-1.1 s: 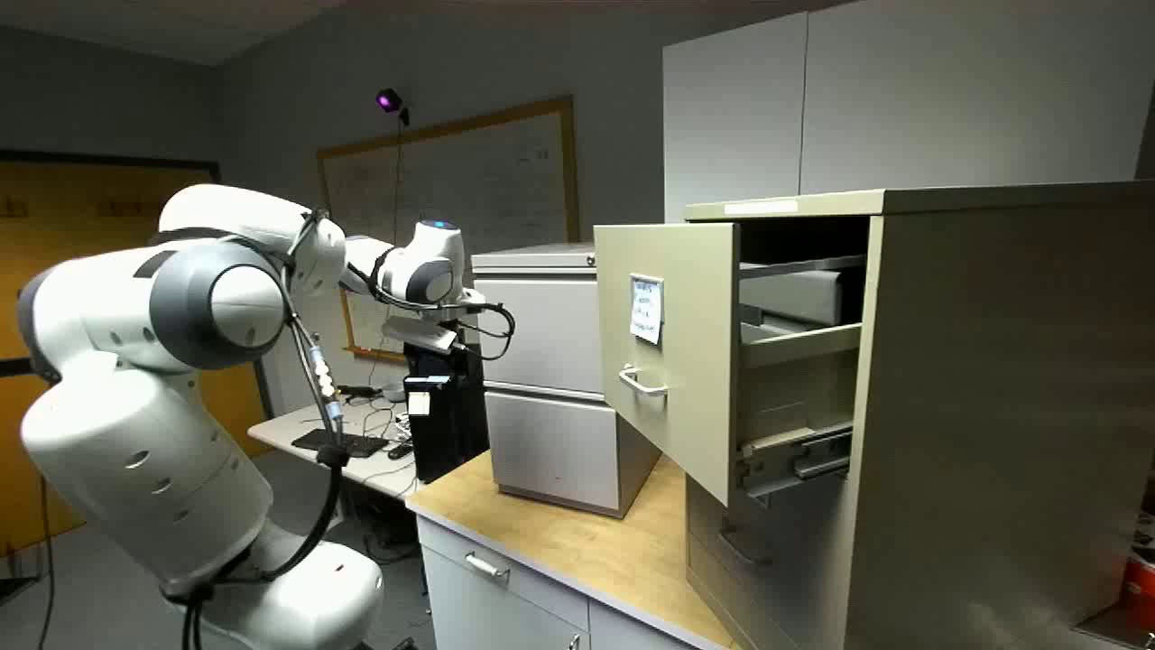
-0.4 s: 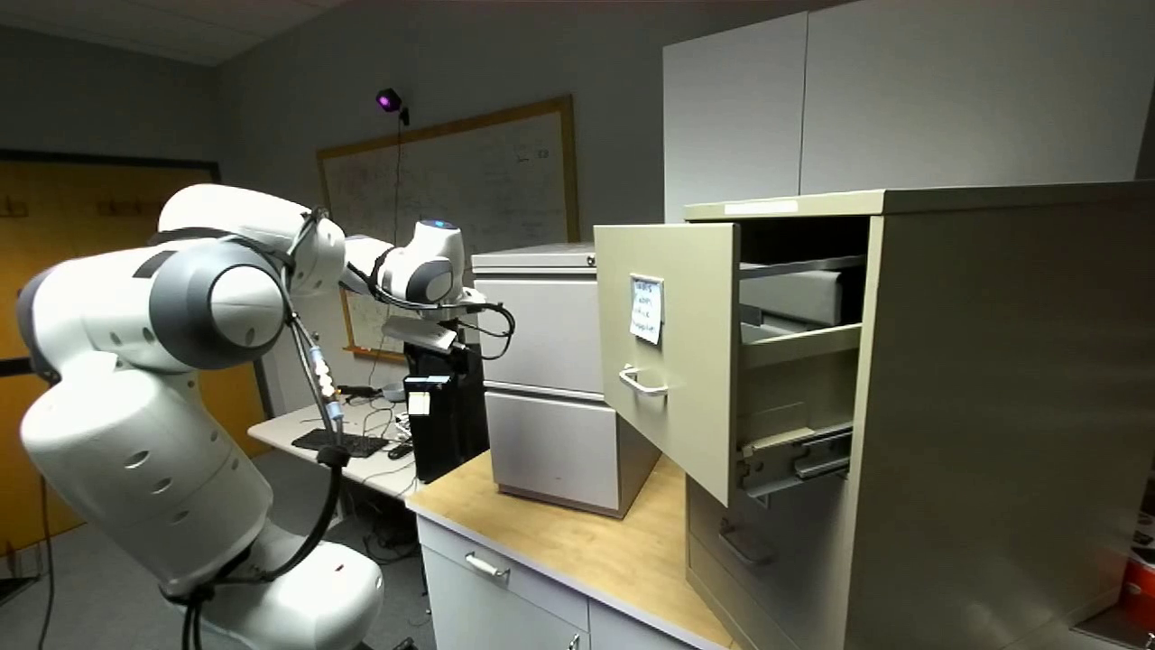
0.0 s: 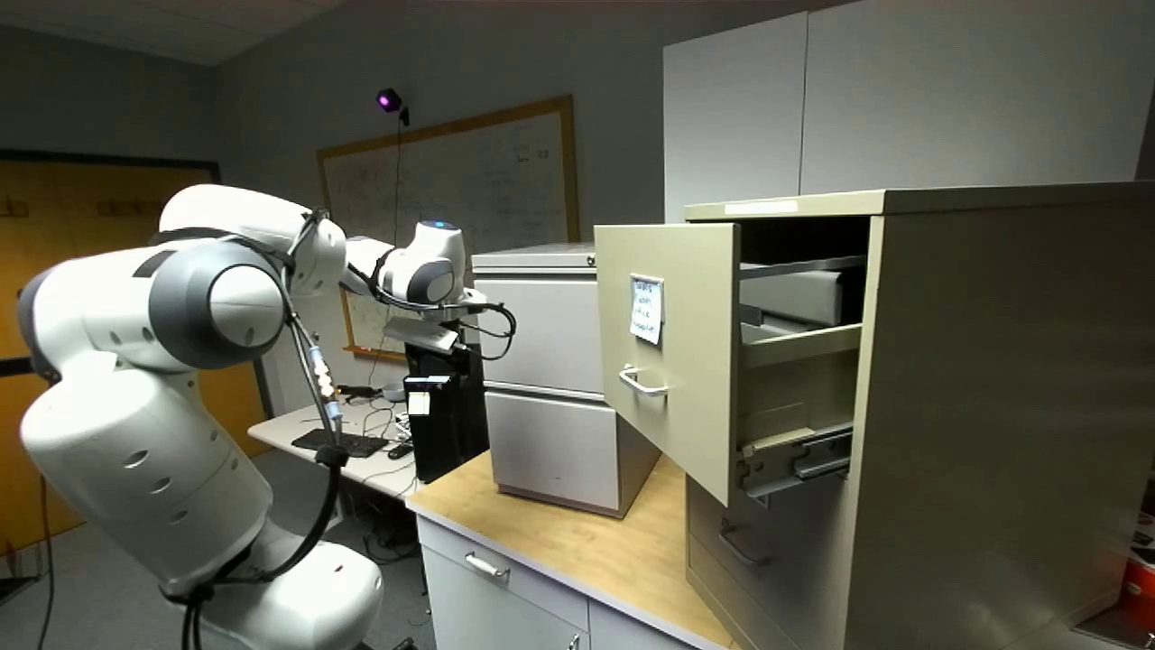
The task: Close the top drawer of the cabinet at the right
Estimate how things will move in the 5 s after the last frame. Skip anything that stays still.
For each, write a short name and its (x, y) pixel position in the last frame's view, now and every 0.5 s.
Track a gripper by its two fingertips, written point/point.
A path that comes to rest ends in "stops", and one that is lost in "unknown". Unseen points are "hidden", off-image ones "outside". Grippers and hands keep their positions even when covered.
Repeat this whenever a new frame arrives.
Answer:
beige file drawer with paper label: (718, 350) (718, 350) (718, 350) (718, 350) (718, 350) (718, 350) (721, 350) (726, 350) (738, 347) (753, 342) (762, 340)
gripper: (461, 386)/(426, 375) (485, 384)/(451, 376) (502, 375)/(481, 369) (510, 361)/(508, 360) (536, 347)/(536, 347) (577, 341)/(577, 341) (614, 337)/(614, 337) (620, 336)/(620, 336) (628, 339)/(628, 339) (645, 337)/(645, 337) (655, 335)/(655, 335)

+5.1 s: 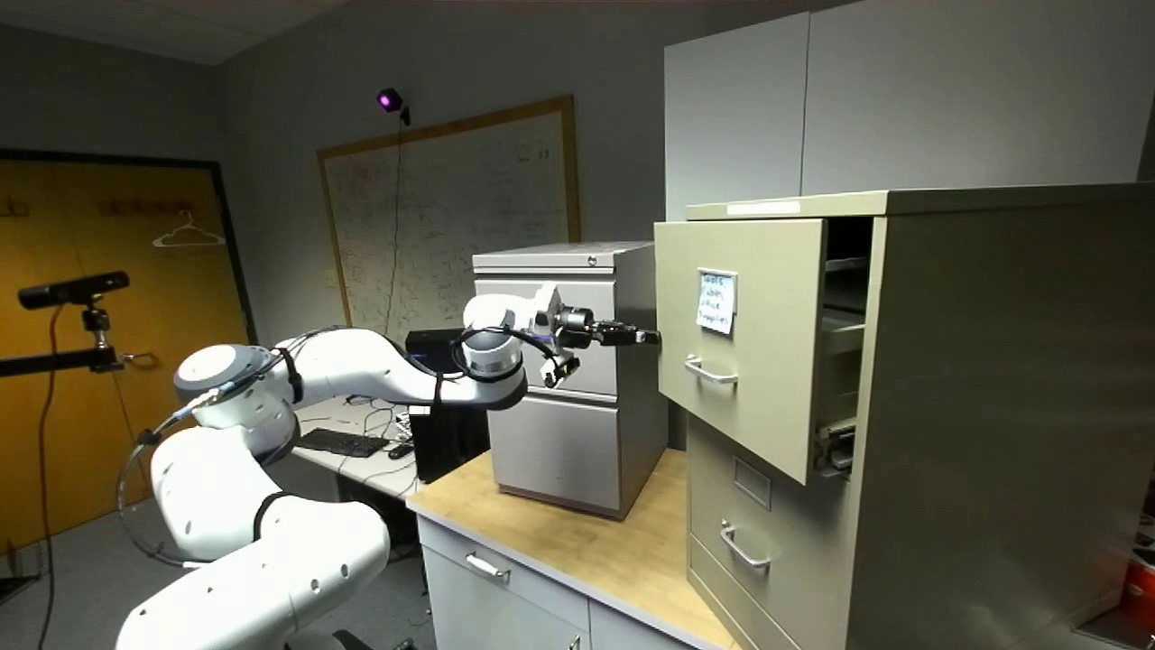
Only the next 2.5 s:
gripper: (657, 335)/(657, 335) (670, 333)/(670, 333) (681, 336)/(681, 336) (687, 341)/(687, 341) (692, 342)/(692, 342) (699, 341)/(699, 341)

